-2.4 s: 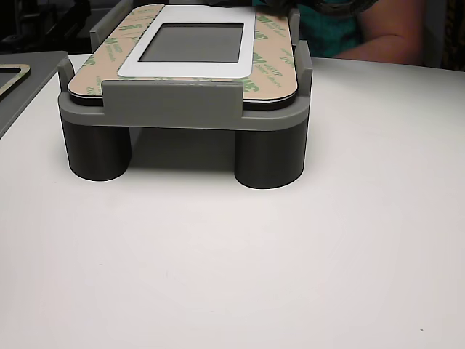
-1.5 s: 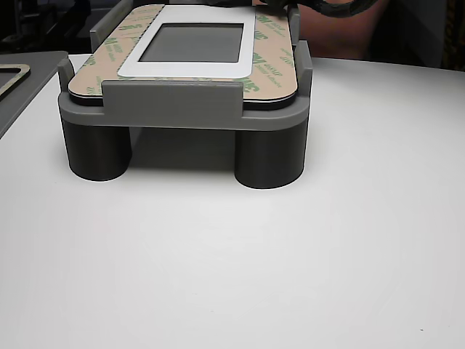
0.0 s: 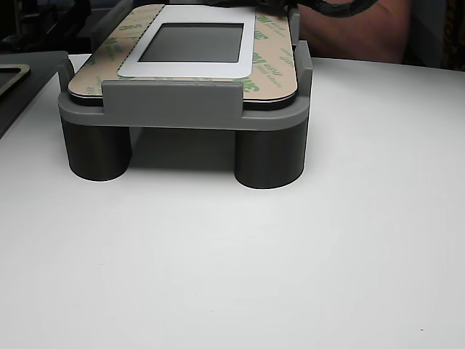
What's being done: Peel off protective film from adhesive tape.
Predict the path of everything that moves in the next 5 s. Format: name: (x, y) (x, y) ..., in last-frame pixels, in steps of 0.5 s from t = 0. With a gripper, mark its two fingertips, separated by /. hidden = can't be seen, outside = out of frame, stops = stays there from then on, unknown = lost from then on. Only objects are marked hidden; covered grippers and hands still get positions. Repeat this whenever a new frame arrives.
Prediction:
left gripper: outside outside outside outside outside outside (185, 18)/(192, 14) (182, 19)/(189, 14) (180, 19)/(187, 15) (177, 20)/(185, 15) (174, 19)/(181, 14)

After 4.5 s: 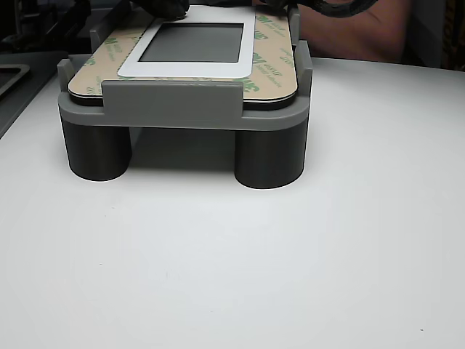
left gripper: (177, 20)/(185, 15) (174, 19)/(181, 14) (173, 17)/(180, 13) (172, 16)/(179, 11) (172, 14)/(179, 10) (172, 12)/(179, 8) (171, 12)/(179, 8) (171, 12)/(179, 8) (166, 9)/(174, 5) (160, 6)/(168, 2) (157, 5)/(165, 1)

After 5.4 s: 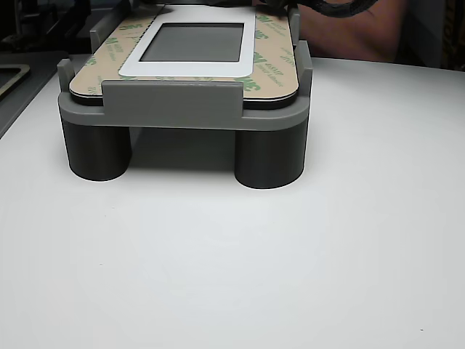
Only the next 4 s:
left gripper: (155, 4)/(163, 1) (158, 7)/(167, 3) (161, 10)/(171, 6) (164, 11)/(173, 7) (165, 11)/(175, 7) (167, 10)/(177, 7) outside outside outside

